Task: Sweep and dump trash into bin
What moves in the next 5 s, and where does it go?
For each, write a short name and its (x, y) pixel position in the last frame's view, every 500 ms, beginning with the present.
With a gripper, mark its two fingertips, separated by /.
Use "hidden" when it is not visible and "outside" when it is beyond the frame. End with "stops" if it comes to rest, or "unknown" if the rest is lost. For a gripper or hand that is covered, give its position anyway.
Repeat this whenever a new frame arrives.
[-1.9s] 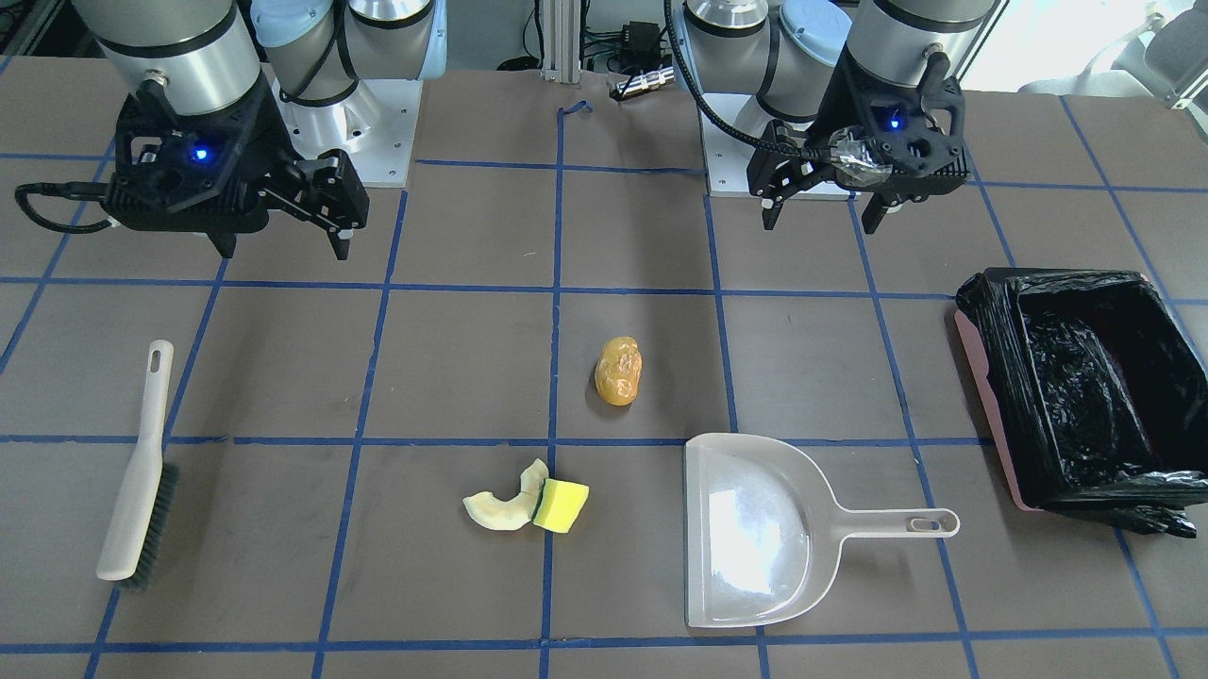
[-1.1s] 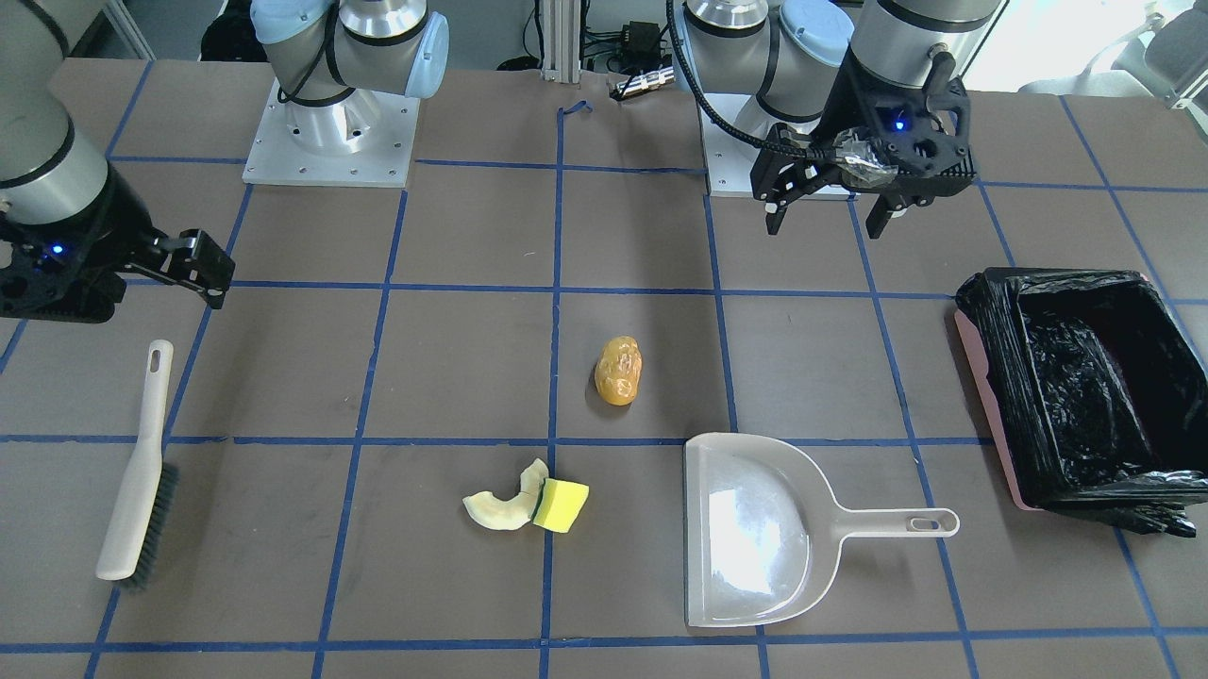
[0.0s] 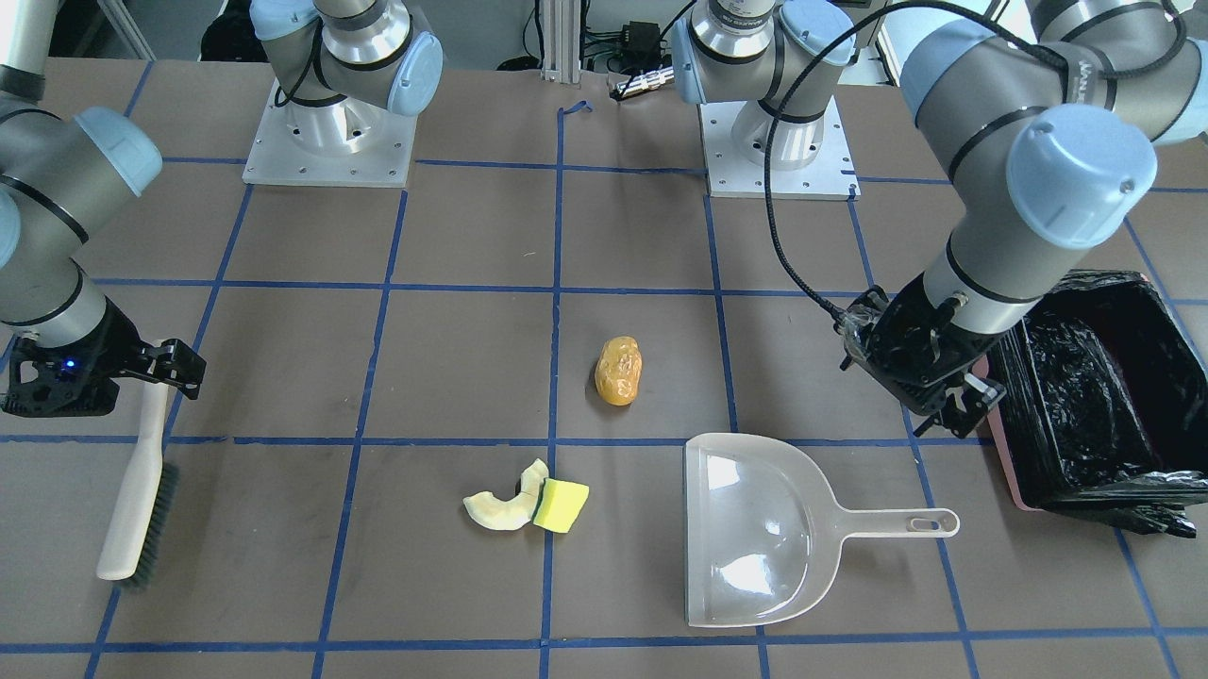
white hand brush: (140, 468) (140, 468) (140, 468) (138, 469) (136, 470) (134, 471) (213, 453) (291, 435) (364, 420) (418, 416) (466, 418)
robot's left gripper: (912, 424)/(844, 366) (927, 522)/(886, 449) (911, 570)/(884, 498) (912, 568)/(887, 501) (906, 562)/(885, 504) (898, 542)/(889, 516) stops
robot's right gripper: (192, 393)/(117, 395) (198, 391)/(130, 392) (188, 394)/(140, 395) (183, 394)/(135, 394) (178, 394)/(151, 395) (170, 393)/(149, 393) (212, 373)/(190, 372) (312, 351)/(290, 348) (411, 335)/(391, 331) (470, 330)/(451, 327) (495, 341)/(476, 339)

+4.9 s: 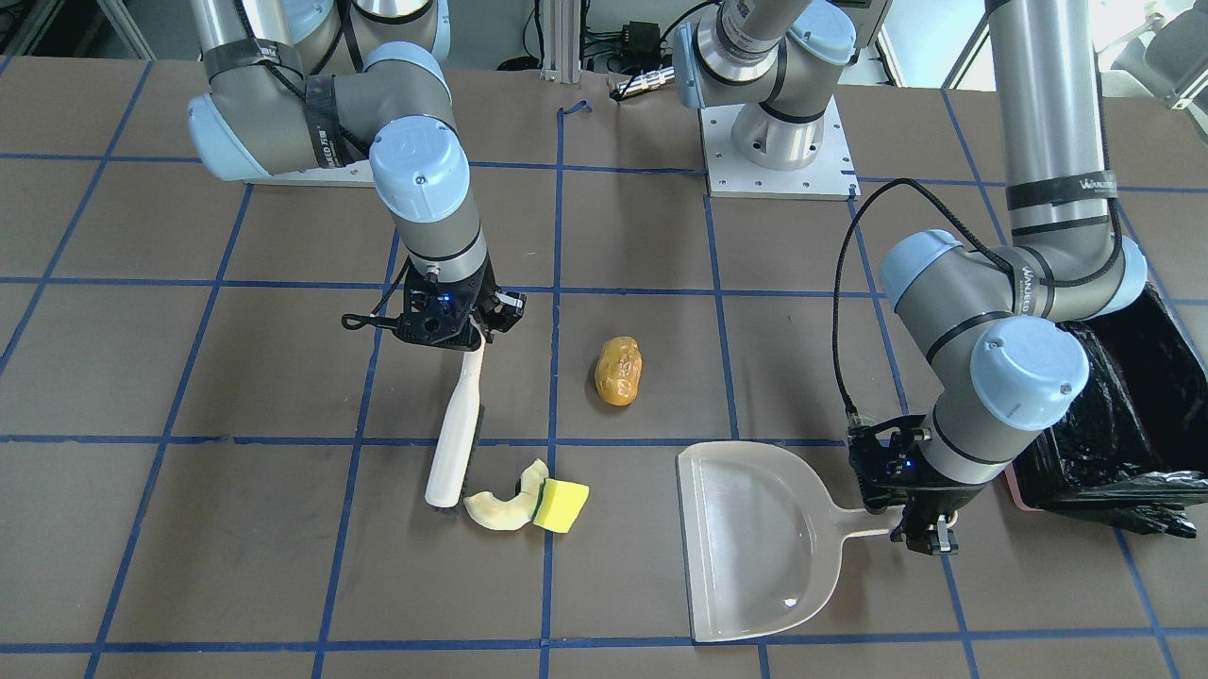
white hand brush: (457, 413) (488, 431) (520, 448) (568, 460) (617, 472) (648, 476) (635, 460) (623, 444) (598, 419) (540, 371) (561, 365)
pale plastic dustpan: (780, 538) (778, 538) (776, 538) (776, 538) (776, 538) (776, 537) (777, 535) (777, 533) (773, 512) (756, 431) (749, 392)
pale curved melon slice: (506, 502) (528, 503) (552, 504) (597, 517) (642, 529) (680, 537) (700, 534) (720, 532) (732, 511) (715, 433) (708, 395)
yellow-green sponge: (561, 505) (574, 507) (590, 510) (635, 520) (679, 530) (718, 539) (741, 544) (764, 549) (776, 533) (756, 454) (748, 415)
robot's left gripper: (894, 538)/(887, 512) (892, 538)/(885, 512) (889, 539)/(882, 513) (889, 539)/(882, 513) (889, 539)/(882, 513) (890, 539)/(882, 513) (891, 538)/(883, 512) (892, 537)/(885, 512) (893, 523)/(886, 497) (860, 430)/(856, 408) (841, 379)/(838, 358)
robot's right gripper: (489, 336)/(470, 334) (505, 355)/(486, 353) (547, 368)/(528, 366) (578, 370)/(560, 369) (618, 385)/(599, 385) (682, 397)/(663, 397) (715, 391)/(696, 390) (712, 380)/(692, 379) (625, 337)/(605, 333) (569, 288)/(550, 284) (589, 275)/(571, 272)

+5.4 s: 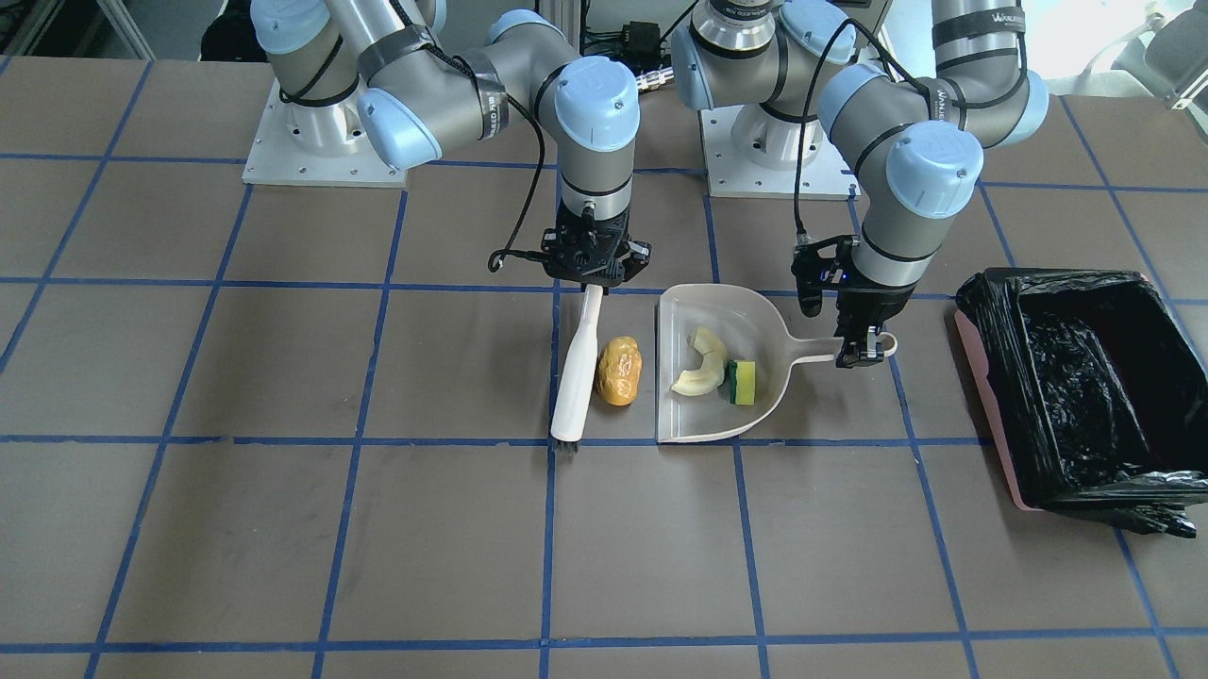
white hand brush: (578, 360) (616, 350) (654, 340) (680, 322) (672, 326) (638, 352) (548, 398) (401, 462) (293, 481) (195, 487) (126, 491)
pale plastic dustpan: (744, 360) (744, 360) (744, 360) (744, 360) (745, 361) (752, 368) (809, 372) (920, 370) (1021, 347) (1119, 318) (1191, 311)
orange-brown potato: (619, 372) (653, 382) (687, 392) (701, 397) (703, 399) (709, 407) (774, 416) (905, 420) (1013, 397) (1116, 368) (1176, 360)
pale curved melon slice: (702, 364) (709, 367) (716, 369) (725, 372) (726, 373) (731, 378) (789, 380) (901, 373) (1004, 347) (1106, 316) (1165, 309)
yellow-green sponge: (742, 383) (749, 380) (757, 378) (765, 376) (767, 376) (773, 383) (832, 385) (949, 379) hidden hidden hidden
robot's left gripper: (840, 366)/(837, 346) (839, 363)/(836, 343) (841, 365)/(838, 344) (841, 366)/(838, 345) (842, 366)/(839, 346) (845, 368)/(842, 347) (891, 381)/(883, 360) (1028, 357)/(1014, 335) (1167, 312)/(1145, 294) outside outside
robot's right gripper: (605, 290)/(587, 287) (646, 293)/(628, 291) (687, 273)/(669, 271) (713, 255)/(696, 253) (707, 255)/(690, 253) (657, 285)/(639, 283) (590, 321)/(572, 318) (449, 367)/(429, 364) (256, 408)/(234, 406) (180, 411)/(157, 409) (169, 409)/(148, 408)

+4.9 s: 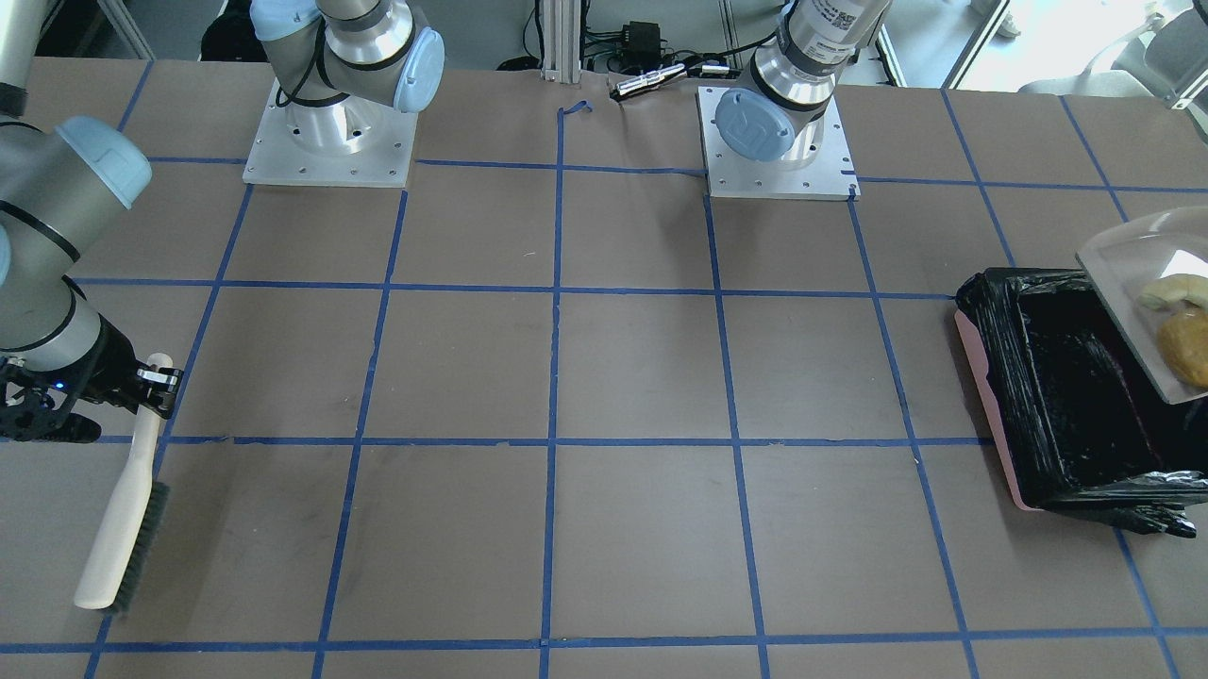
white hand brush: (125, 492) (128, 487) (132, 482) (135, 477) (138, 471) stops
pale plastic dustpan: (1189, 298) (1197, 343) (1204, 389) (1140, 436) (1005, 487) (872, 524) (828, 528) (795, 532) (788, 536) stops
orange-brown potato: (1189, 347) (1144, 392) (1098, 436) hidden hidden hidden hidden hidden hidden hidden (1076, 458)
pale curved melon slice: (1178, 294) (1132, 345) (1086, 395) hidden hidden hidden hidden hidden hidden hidden (1063, 421)
robot's left gripper: outside outside outside outside (1197, 476)/(1170, 450) (1001, 511)/(985, 484) (915, 528)/(907, 501) (914, 541)/(907, 515) (904, 544)/(898, 517) (900, 550)/(889, 506) (924, 542)/(892, 466)
robot's right gripper: (169, 411)/(148, 409) (171, 405)/(150, 404) (174, 401)/(153, 400) (176, 401)/(153, 399) (181, 401)/(150, 399) (169, 402)/(119, 399) (160, 383)/(103, 379) (235, 352)/(173, 349) (321, 294)/(256, 294) (321, 247)/(250, 247) (325, 245)/(231, 245)

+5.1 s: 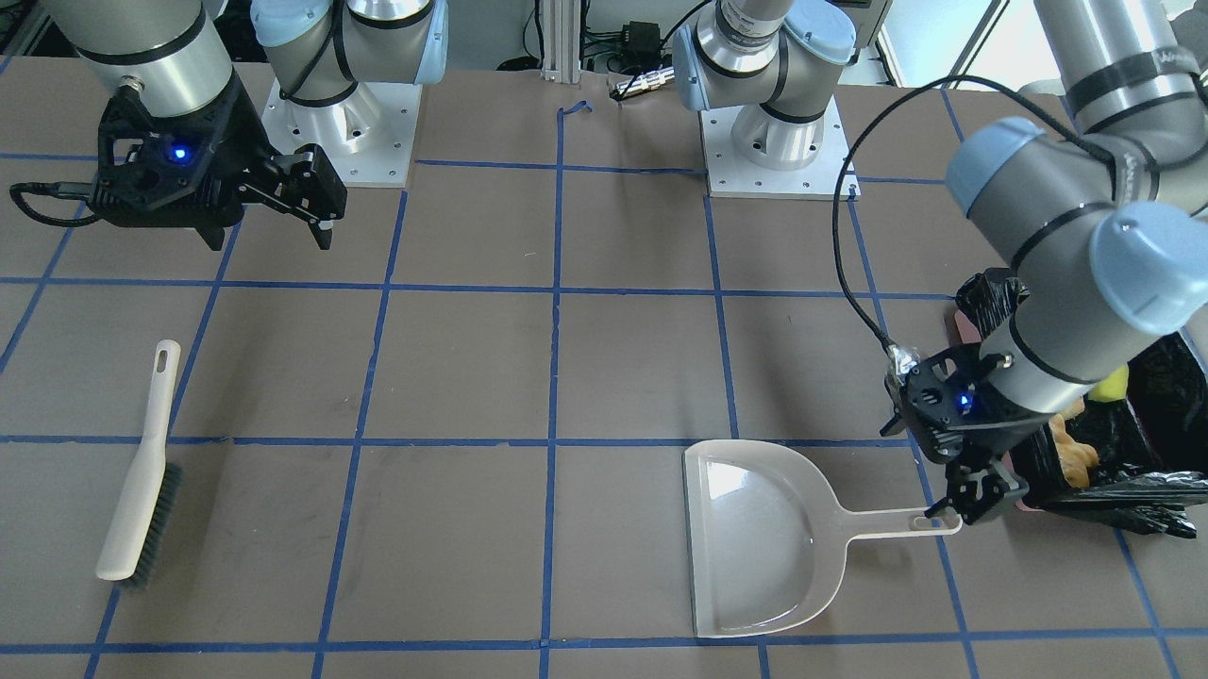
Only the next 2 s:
robot's left gripper: (927, 517)/(887, 442) (934, 365)/(869, 297) (938, 275)/(849, 239) (899, 260)/(807, 253) (864, 268)/(771, 263)
robot's right gripper: (325, 243)/(227, 243) (317, 242)/(217, 241) (301, 223)/(196, 219) (273, 207)/(163, 198) (283, 222)/(175, 216)

